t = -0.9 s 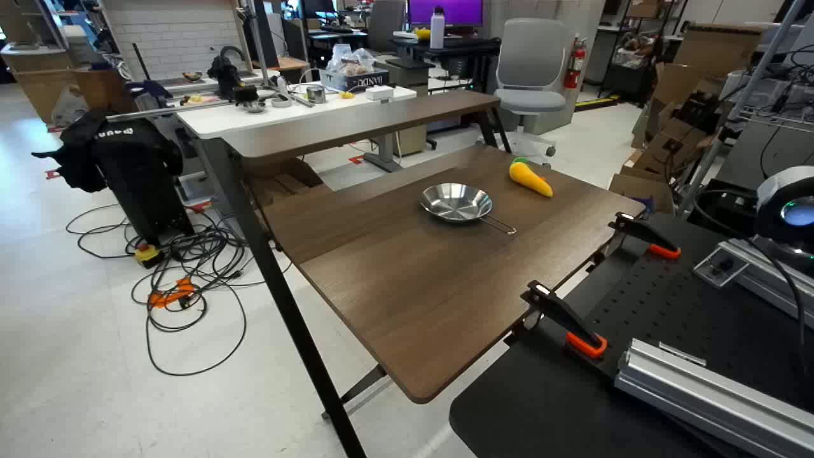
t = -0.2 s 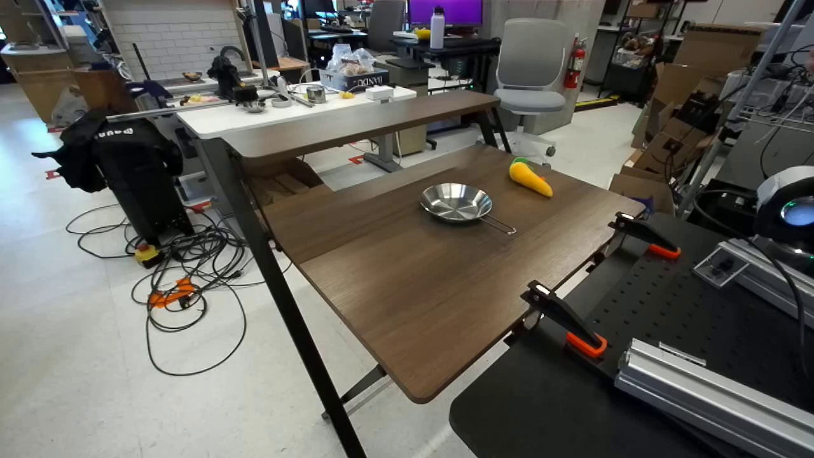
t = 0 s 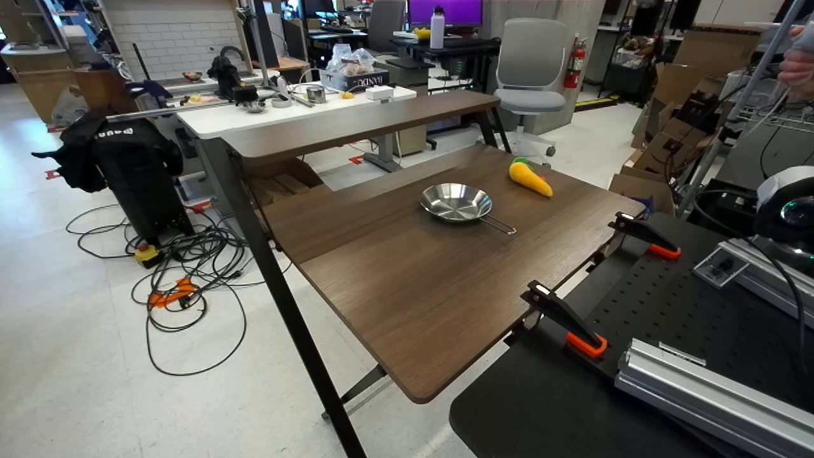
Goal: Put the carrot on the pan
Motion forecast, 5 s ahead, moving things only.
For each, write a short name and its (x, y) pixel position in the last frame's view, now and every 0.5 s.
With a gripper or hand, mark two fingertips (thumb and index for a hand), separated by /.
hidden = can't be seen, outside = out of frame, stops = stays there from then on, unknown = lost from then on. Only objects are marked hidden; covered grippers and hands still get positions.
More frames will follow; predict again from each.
orange plush carrot: (530, 178) (530, 178) (530, 178) (530, 178) (530, 178) (530, 178) (530, 178) (530, 178) (529, 170) (520, 150) (494, 147)
human hand: (799, 31)/(785, 53) (745, 46)/(732, 59) (704, 62)/(692, 68) (691, 76)/(677, 81) (676, 87)/(662, 90) (665, 97)/(651, 101) (665, 102)/(651, 107) (676, 96)/(662, 101) (711, 68)/(696, 74) (728, 44)/(712, 50) (706, 57)/(690, 62)
gripper: (679, 28)/(642, 35) (644, 92)/(605, 104) (606, 120)/(568, 131) (576, 131)/(541, 142) (570, 148)/(537, 161) (554, 156)/(523, 169) (544, 167)/(514, 181) (532, 177)/(517, 184) (525, 174)/(520, 176) (515, 146)/(511, 147) (484, 140)/(480, 142)

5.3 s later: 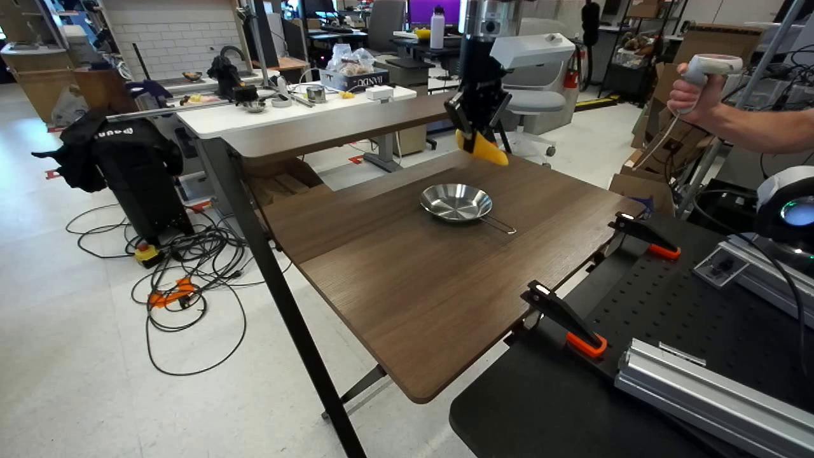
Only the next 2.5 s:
orange plush carrot: (481, 146) (482, 164) (483, 181) (480, 196) stops
human hand: (694, 64)/(678, 69) (683, 76)/(666, 82) (666, 87)/(650, 92) (662, 88)/(643, 87) (684, 66)/(666, 66) (710, 50)/(691, 53)
gripper: (474, 148)/(470, 150) (475, 167)/(471, 168) (478, 182)/(474, 184) (483, 191)/(468, 198) (487, 178)/(456, 192) (486, 158)/(453, 170)

